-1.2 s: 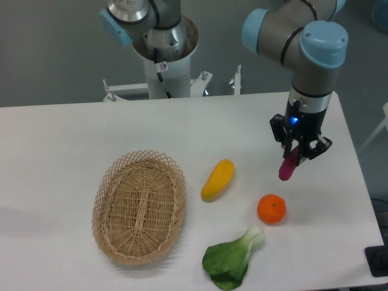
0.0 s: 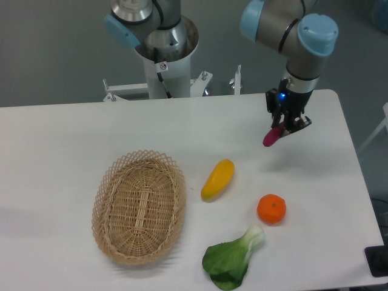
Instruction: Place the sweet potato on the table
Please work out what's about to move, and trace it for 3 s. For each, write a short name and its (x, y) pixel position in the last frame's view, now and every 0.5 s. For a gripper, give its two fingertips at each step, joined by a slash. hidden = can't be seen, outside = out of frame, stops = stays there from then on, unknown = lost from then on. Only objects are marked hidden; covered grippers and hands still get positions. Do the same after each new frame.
purple sweet potato: (275, 134) (260, 132) (255, 131) (250, 130) stops
gripper: (283, 133)/(276, 126) (267, 132)/(261, 125) (262, 136)/(256, 128) (267, 139)/(254, 124) (286, 142)/(263, 121) (309, 139)/(281, 119) (335, 121)/(302, 99)

